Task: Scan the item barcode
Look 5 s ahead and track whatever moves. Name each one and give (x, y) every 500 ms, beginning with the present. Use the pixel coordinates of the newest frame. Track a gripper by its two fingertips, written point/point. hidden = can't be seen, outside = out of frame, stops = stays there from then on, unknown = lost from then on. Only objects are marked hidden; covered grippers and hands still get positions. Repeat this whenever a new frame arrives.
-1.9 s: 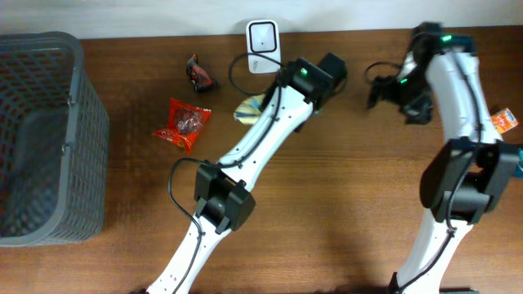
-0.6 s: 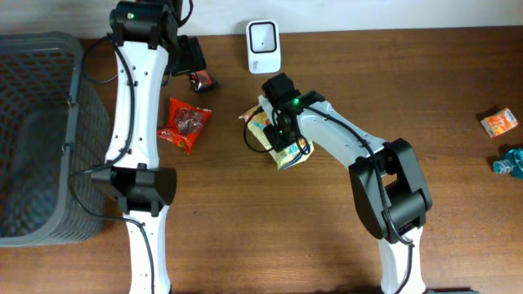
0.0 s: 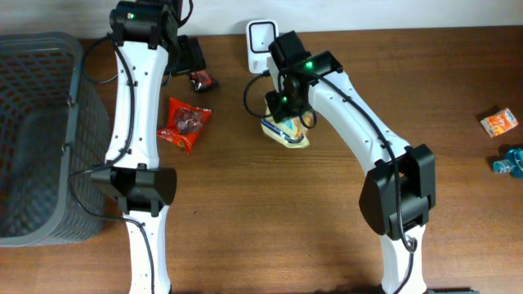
yellow snack bag: (286, 123) (292, 142) (283, 101) (311, 55) (421, 79) (483, 115) (506, 140) stops
red snack bag: (184, 124) (184, 124) (184, 124) (184, 124) (184, 124) (184, 124) (184, 124) (184, 124) (188, 126) (208, 133) (246, 140)
robot's left gripper: (150, 79)/(192, 67) (150, 79)/(192, 67) (150, 79)/(192, 67) (150, 79)/(192, 67) (151, 79)/(192, 67) (150, 79)/(192, 67) (151, 79)/(192, 67) (151, 79)/(192, 67) (159, 122)/(198, 115) (187, 139)/(217, 137) (226, 112)/(264, 117)
robot's right gripper: (281, 114)/(281, 114) (277, 141)/(310, 139) (286, 106)/(286, 106) (267, 60)/(268, 60) (376, 29)/(377, 29) outside outside (375, 89)/(403, 115) (365, 95)/(397, 114) stops

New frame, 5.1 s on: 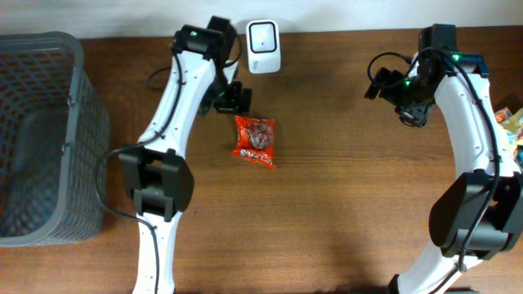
red snack bag: (255, 141) (257, 142) (256, 115) (279, 132) (279, 131) (279, 131) (277, 132) (277, 133) (288, 136) (308, 141) (317, 145)
robot's left gripper: (209, 115)/(247, 117) (248, 158)/(259, 157) (255, 111)/(255, 111) (272, 133)/(287, 134) (183, 100)/(222, 93) (174, 104)/(211, 95) stops
robot's right gripper: (366, 95)/(397, 115) (366, 95)/(397, 115) (366, 95)/(397, 115) (366, 95)/(397, 115) (366, 95)/(397, 115) (318, 95)/(349, 110) (268, 129)/(291, 130) (268, 137)/(274, 136) (295, 116)/(295, 117) (316, 137)/(328, 147) (317, 129)/(329, 132)

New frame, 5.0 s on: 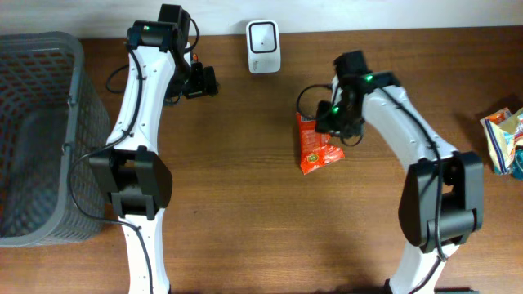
red snack bag: (317, 145) (320, 146) (321, 151) (321, 151) (321, 151) (323, 151) (327, 154) stops
robot's right gripper: (317, 129)/(329, 132) (326, 132)/(350, 137) (314, 159)/(339, 162) (286, 148)/(320, 146) (306, 146)/(321, 147) (315, 148)/(321, 149) (298, 144)/(317, 144) (321, 151)/(321, 151) (310, 153)/(326, 152) (310, 134)/(310, 134) (335, 140)/(356, 143)

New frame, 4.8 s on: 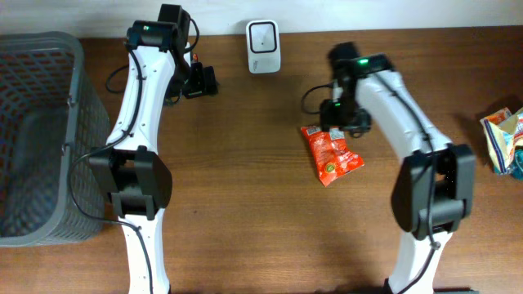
red snack bag: (330, 153) (327, 151) (333, 132) (305, 142) (297, 137) (292, 122) (278, 70) (274, 50) (278, 88) (278, 89) (274, 71)
robot's right gripper: (326, 131)/(350, 131) (331, 149)/(334, 150) (335, 122)/(336, 121) (277, 143)/(297, 140) (295, 134)/(313, 133) (302, 139)/(302, 139) (280, 71)/(280, 71) (279, 38)/(279, 38) (282, 45)/(301, 45) (276, 88)/(288, 89) (282, 80)/(283, 80)

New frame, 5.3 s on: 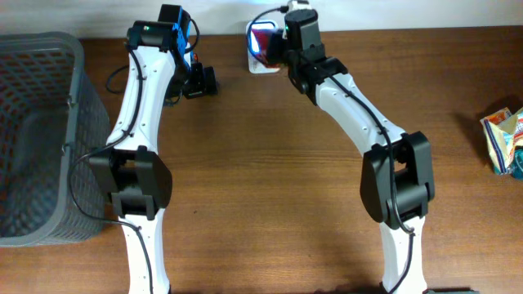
red snack bag: (266, 46) (279, 81) (281, 87) (316, 92) (379, 104) (448, 116) (462, 117) stops
small black and red packet: (199, 75) (199, 75) (199, 75) (199, 75) (199, 75) (199, 75) (199, 75) (199, 75) (199, 75) (200, 82) (202, 93)
robot's left gripper: (174, 105)/(211, 95) (174, 105)/(211, 95) (174, 105)/(211, 95) (174, 105)/(211, 95) (174, 105)/(211, 95) (174, 105)/(211, 95) (174, 105)/(211, 95) (174, 104)/(211, 95) (180, 65)/(216, 55) (196, 80)/(210, 75) (200, 95)/(202, 95)
robot's right gripper: (276, 35)/(276, 35) (270, 47)/(283, 47) (279, 91)/(288, 91) (316, 96)/(317, 96) (431, 88)/(431, 88) (477, 104)/(509, 123) (477, 59)/(513, 88) (439, 70)/(472, 97) stops

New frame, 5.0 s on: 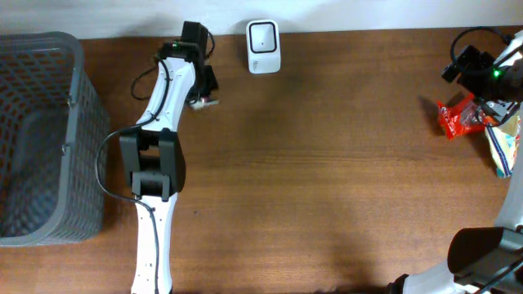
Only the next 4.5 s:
small black and red packet: (202, 93) (253, 122) hidden hidden (279, 56) (320, 139) (328, 156) stops
robot's left gripper: (200, 95)/(202, 95) (255, 123)/(256, 122) (267, 41)/(268, 41) (266, 33)/(267, 33) (279, 55)/(281, 55) (341, 122)/(347, 125) (289, 89)/(322, 99) (198, 77)/(238, 76) stops
robot's right gripper: (438, 70)/(472, 97) (438, 70)/(472, 97) (438, 70)/(472, 97) (438, 70)/(472, 97) (438, 70)/(472, 97) (438, 70)/(472, 97) (438, 70)/(472, 97) (387, 90)/(416, 111) (320, 149)/(338, 161) (331, 153)/(335, 155)

